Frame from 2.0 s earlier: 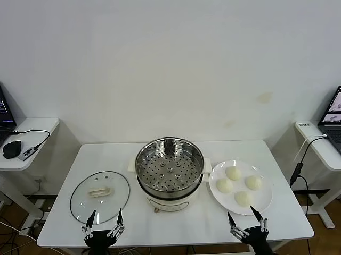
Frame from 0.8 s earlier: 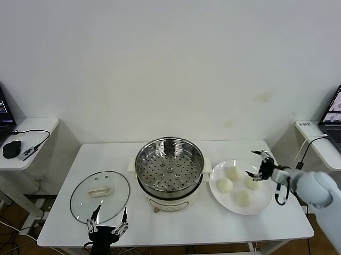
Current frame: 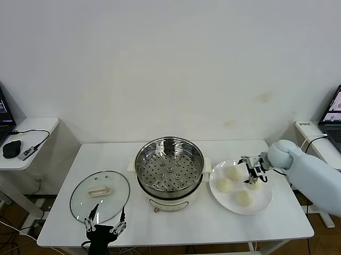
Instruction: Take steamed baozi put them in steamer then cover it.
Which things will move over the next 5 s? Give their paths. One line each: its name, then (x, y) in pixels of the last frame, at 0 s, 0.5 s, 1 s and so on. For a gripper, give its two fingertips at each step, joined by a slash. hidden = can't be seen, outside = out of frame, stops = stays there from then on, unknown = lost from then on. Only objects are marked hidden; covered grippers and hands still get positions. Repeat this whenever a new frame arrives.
white baozi: (233, 173) (233, 173) (233, 173) (234, 165) (229, 139) (198, 131) (183, 142) (170, 151) (166, 152) stops
robot's left gripper: (99, 203)/(125, 206) (98, 202)/(124, 205) (97, 202)/(123, 205) (99, 202)/(125, 205) (98, 201)/(124, 204) (92, 199)/(119, 200) (87, 196)/(113, 197) (84, 194)/(111, 195) (84, 194)/(111, 195) (84, 193)/(112, 194) (84, 189)/(111, 192)
robot's right gripper: (237, 165)/(242, 182) (235, 164)/(239, 180) (233, 167)/(236, 177) (235, 155)/(237, 166) (222, 126)/(225, 138) (190, 129)/(196, 141) (171, 143)/(181, 152) (164, 149)/(175, 155) (160, 145)/(177, 153) (178, 132)/(193, 146) (220, 145)/(229, 165)

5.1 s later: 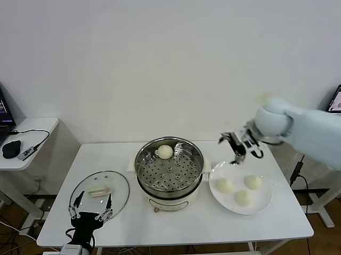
white baozi: (225, 185) (225, 185) (225, 185) (225, 185) (227, 179) (230, 157) (208, 141) (172, 152) (159, 161) (154, 167) (154, 167)
robot's right gripper: (225, 151)/(234, 171) (233, 170)/(240, 189) (226, 175)/(232, 193) (225, 179)/(229, 193) (227, 175)/(231, 186) (231, 149)/(234, 161) (201, 135)/(204, 150) (168, 148)/(170, 162) (157, 159)/(157, 173) (157, 156)/(158, 175) (185, 145)/(190, 164)

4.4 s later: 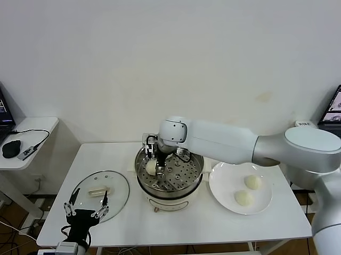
white baozi: (244, 198) (244, 198) (244, 198) (244, 198) (244, 198) (244, 198) (245, 195) (242, 175) (221, 155) (186, 159) (171, 171)
robot's left gripper: (81, 187)/(108, 190) (82, 186)/(109, 189) (86, 189)/(112, 192) (87, 192)/(113, 195) (85, 194)/(111, 197) (84, 194)/(111, 197) (85, 194)/(111, 197) (86, 192)/(112, 195) (85, 191)/(112, 194) (80, 190)/(107, 193) (78, 191)/(105, 193)
robot's right gripper: (156, 158)/(157, 176) (176, 145)/(180, 164) (222, 152)/(229, 172) (244, 175)/(251, 195) (247, 187)/(254, 206) (242, 189)/(248, 207) (244, 192)/(248, 204) (243, 170)/(246, 182) (218, 137)/(222, 150) (180, 152)/(187, 164) (163, 170)/(174, 179)

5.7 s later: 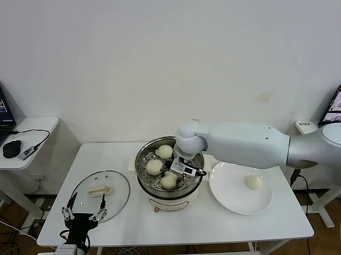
white baozi: (254, 182) (254, 182) (254, 182) (254, 182) (254, 182) (254, 182) (254, 182) (255, 181) (233, 169) (212, 156) (191, 150)
robot's right gripper: (163, 179)/(177, 185) (163, 166)/(182, 178) (198, 146)/(210, 164) (240, 156)/(247, 175) (254, 169)/(259, 188) (253, 172)/(256, 189) (253, 174)/(256, 189) (255, 177)/(257, 188) (254, 165)/(256, 177) (224, 138)/(226, 151) (191, 144)/(193, 157)

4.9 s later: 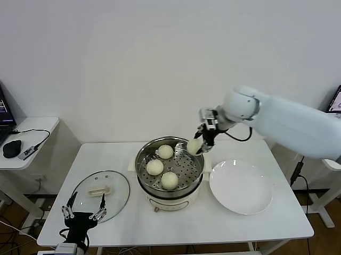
white baozi: (195, 147) (184, 159) (183, 162) stops
glass lid with cream handle: (100, 197) (100, 197) (100, 197) (100, 197) (100, 197) (100, 197) (100, 197) (100, 197) (100, 197) (100, 197) (94, 189)
robot's left gripper: (78, 191)/(105, 193) (77, 190)/(104, 192) (77, 190)/(104, 192) (77, 190)/(104, 192) (78, 186)/(105, 189) (80, 186)/(106, 188) (79, 180)/(98, 191) (92, 183)/(99, 196) (95, 177)/(99, 190) (96, 171)/(99, 184) (98, 173)/(100, 180)
robot's right gripper: (196, 141)/(198, 154) (183, 155)/(185, 168) (185, 155)/(187, 169) (184, 144)/(186, 163) (186, 128)/(181, 149) (210, 119)/(194, 135) (273, 154)/(251, 159) (292, 177)/(268, 179) (296, 186)/(271, 187) (292, 190)/(268, 191) (287, 191)/(264, 192)

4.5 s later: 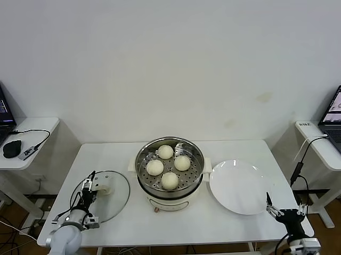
glass lid with cream handle: (100, 197) (94, 189) (88, 182) (82, 174) (108, 168) (134, 161) (154, 158) (166, 162) (169, 164) stops
robot's left gripper: (96, 171)/(99, 184) (98, 173)/(100, 180) (98, 172)/(99, 173) (81, 157)/(82, 158) (91, 138)/(92, 140) (126, 134)/(127, 136) (154, 134)/(154, 136) (166, 139)/(167, 140) (169, 141)/(169, 143) (169, 142)/(169, 145) (167, 141)/(169, 153)
robot's right gripper: (292, 190)/(268, 191) (287, 191)/(264, 192) (285, 189)/(262, 191) (281, 189)/(258, 191) (275, 188)/(252, 191) (269, 190)/(246, 194) (264, 192)/(242, 197) (262, 193)/(241, 198) (263, 195)/(241, 200) stops

